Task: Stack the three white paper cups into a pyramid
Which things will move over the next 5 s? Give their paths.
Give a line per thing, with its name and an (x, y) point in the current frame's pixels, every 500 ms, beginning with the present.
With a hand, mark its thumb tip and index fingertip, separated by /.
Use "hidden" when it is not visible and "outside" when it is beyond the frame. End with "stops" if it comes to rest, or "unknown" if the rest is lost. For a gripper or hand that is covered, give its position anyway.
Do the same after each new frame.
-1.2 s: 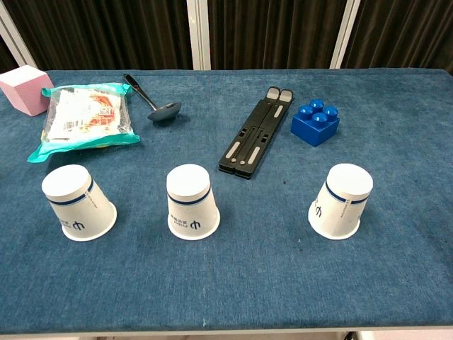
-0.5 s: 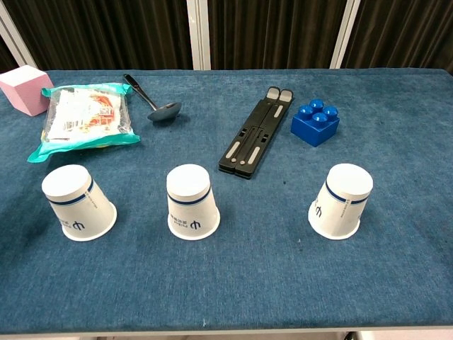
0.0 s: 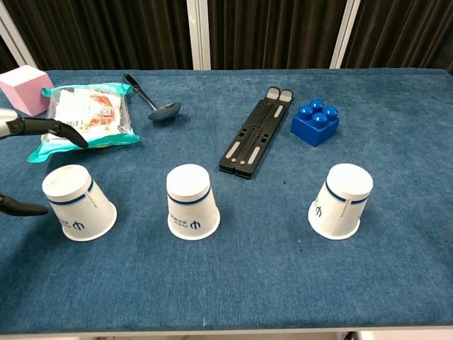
white paper cup: (79, 203) (81, 203) (97, 199) (125, 197) (138, 200) stops
white paper cup: (340, 202) (340, 202) (340, 202) (340, 202) (340, 202) (340, 202) (340, 202) (342, 200) (330, 183) (251, 114) (168, 131)
left robot hand: (47, 210)/(87, 147) (64, 214)/(94, 163) (87, 206)/(112, 158) (118, 203)/(139, 154) (132, 206)/(151, 157) (117, 200)/(138, 147) (72, 183)/(98, 123) (44, 172)/(68, 111) (31, 170)/(53, 109) (3, 178)/(26, 115) (0, 181)/(16, 115)
right robot hand: outside outside outside outside outside outside (426, 177)/(399, 108) (380, 210)/(323, 143) (352, 187)/(302, 121) (277, 113)/(220, 46) (188, 126)/(134, 67)

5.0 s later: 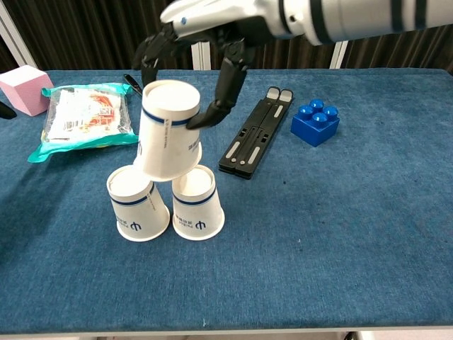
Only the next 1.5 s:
white paper cup: (168, 131) (157, 149) (153, 155) (153, 155)
right robot hand: (188, 126)/(134, 67) (171, 144)/(121, 88) (189, 124)/(135, 64) (223, 87)/(160, 20)

